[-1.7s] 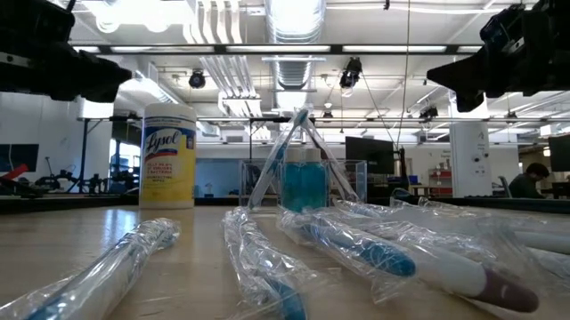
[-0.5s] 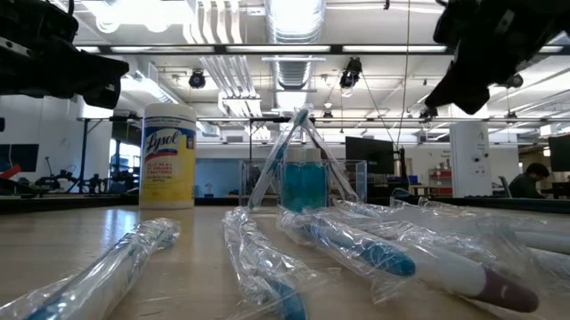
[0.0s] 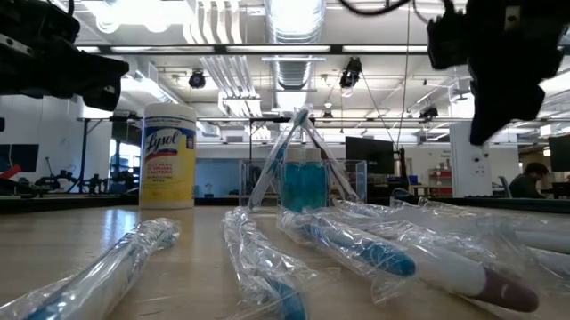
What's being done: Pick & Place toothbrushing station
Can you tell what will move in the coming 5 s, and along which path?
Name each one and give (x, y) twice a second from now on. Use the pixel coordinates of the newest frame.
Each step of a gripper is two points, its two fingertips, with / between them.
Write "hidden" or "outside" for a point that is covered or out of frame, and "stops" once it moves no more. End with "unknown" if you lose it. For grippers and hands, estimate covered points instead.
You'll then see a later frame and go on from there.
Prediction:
wrapped orange toothbrush: (499, 216) (499, 216) (503, 216) (512, 216) (491, 178) (441, 76) (437, 19) (459, 47) (442, 69) (391, 85) (339, 102)
robot's right gripper: (477, 147)/(478, 148) (502, 192)/(507, 200) (501, 247)/(507, 241) (515, 257)/(514, 250) (478, 219)/(478, 218) (371, 19)/(371, 20) outside (458, 24)/(456, 24) (453, 21)/(452, 22) (377, 11)/(376, 12) (320, 71)/(320, 71)

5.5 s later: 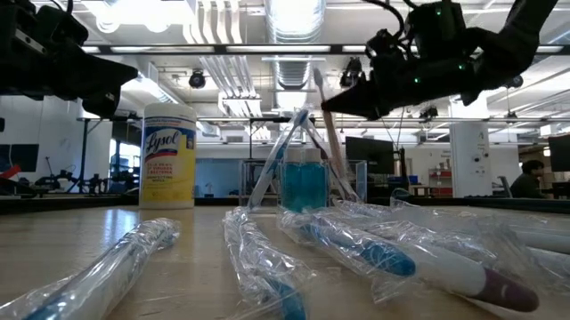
wrapped orange toothbrush: (331, 132) (329, 149) (332, 156) (333, 160) stops
robot's right gripper: (321, 106)/(321, 106) (318, 135)/(318, 135) (318, 142)/(319, 142) (318, 150)/(319, 151) (318, 139)/(320, 141) (336, 97)/(337, 101) (404, 19)/(401, 23) (425, 49)/(425, 49) (427, 58)/(427, 58) (427, 72)/(427, 72) (434, 80)/(434, 82)

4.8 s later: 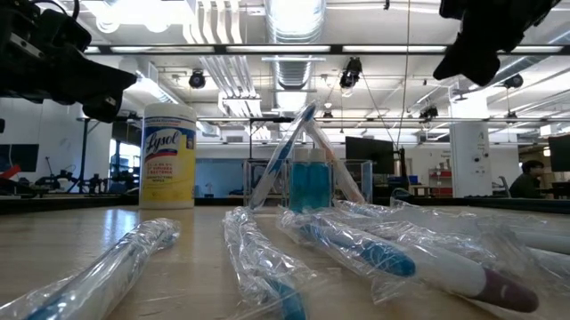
wrapped white and blue toothbrush: (490, 222) (490, 222) (490, 222) (490, 222) (493, 223) (449, 155) (330, 52) (268, 74) (257, 67) (247, 61) (239, 55)
robot's left gripper: (132, 91)/(131, 90) (131, 90)/(130, 90) (130, 91)/(129, 91) (126, 91)/(125, 91) (126, 92)/(125, 91) (126, 91)/(125, 90) (128, 81)/(127, 80) (140, 69)/(134, 63) (171, 72)/(155, 54) (215, 66)/(207, 48) (255, 64)/(251, 46)
robot's right gripper: (434, 77)/(434, 77) (441, 112)/(440, 124) (449, 178)/(452, 183) (482, 249)/(484, 242) (507, 250)/(502, 244) (435, 168)/(435, 168) outside (263, 60)/(263, 61) (252, 57)/(252, 57) (243, 34)/(243, 34) (244, 37)/(244, 38)

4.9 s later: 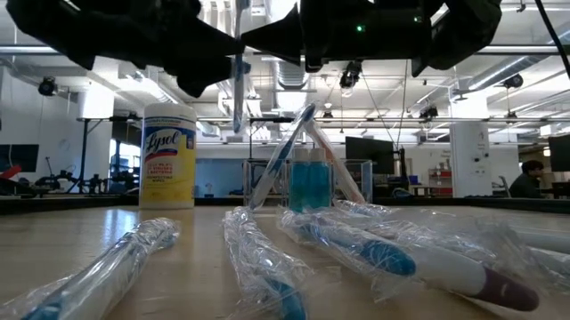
wrapped white and blue toothbrush: (239, 55) (239, 56) (236, 54) (197, 49) (210, 40) (255, 87) (271, 133) (275, 150) (279, 153) stops
robot's left gripper: (251, 65)/(246, 47) (254, 61)/(250, 46) (254, 50)/(253, 48) (218, 44)/(217, 43) (219, 23)/(218, 22) (272, 89)/(272, 88) (286, 141)/(286, 141) (283, 148)/(283, 146) (277, 136)/(275, 134) (204, 25)/(197, 16) (134, 24)/(133, 24)
robot's right gripper: (244, 37)/(244, 37) (244, 36)/(245, 36) (244, 35)/(244, 36) (281, 17)/(282, 25) outside/(391, 0) (407, 5)/(407, 5) (407, 6)/(407, 6) (407, 7)/(407, 7) (406, 9)/(406, 10) (406, 13)/(405, 14) (404, 21)/(404, 21)

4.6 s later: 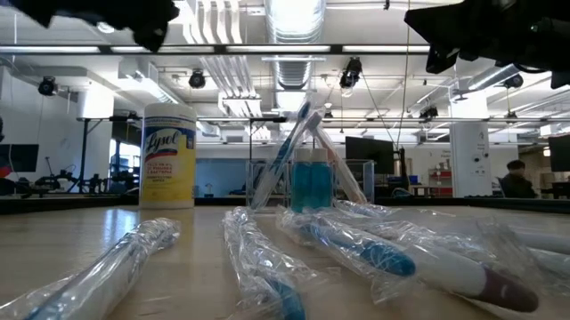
wrapped blue toothbrush: (488, 235) (488, 235) (488, 235) (488, 235) (488, 235) (488, 235) (489, 234) (479, 199) (421, 54) (433, 25) (453, 6)
robot's left gripper: (179, 12)/(174, 6) (129, 30)/(128, 29) (128, 82)/(127, 82) (130, 92)/(128, 90) (127, 92)/(126, 91) (117, 87)/(116, 86) stops
robot's right gripper: (405, 16)/(405, 16) (403, 25)/(402, 26) (380, 98)/(380, 98) (421, 105)/(421, 105) (396, 145)/(403, 152) (415, 222)/(438, 219) (446, 254)/(455, 248) (442, 220)/(442, 219) (374, 8)/(375, 9) outside outside

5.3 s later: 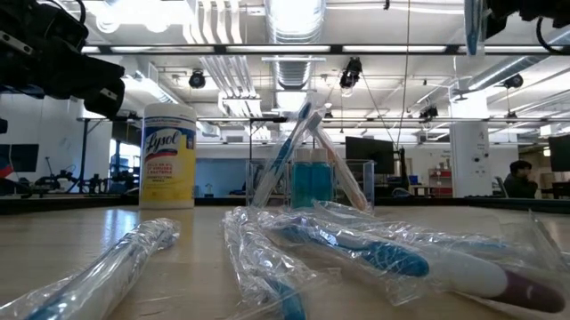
wrapped blue toothbrush: (473, 4) (473, 18) (474, 29) (476, 37) (477, 36) (473, 34) (451, 25) (430, 16) (402, 10) (370, 12) (363, 12)
robot's left gripper: (121, 82)/(120, 81) (127, 82)/(126, 81) (140, 93)/(140, 93) (142, 94)/(142, 93) (143, 94)/(142, 92) (143, 93)/(142, 92) (146, 74)/(146, 74) (166, 49)/(166, 49) (213, 27)/(212, 25) (286, 32)/(286, 23) (334, 30)/(335, 11)
robot's right gripper: outside outside (469, 5)/(468, 6) (475, 20)/(474, 21) (475, 18)/(474, 19) (471, 21)/(470, 22) (462, 15)/(461, 16) (433, 17)/(432, 18) outside outside outside

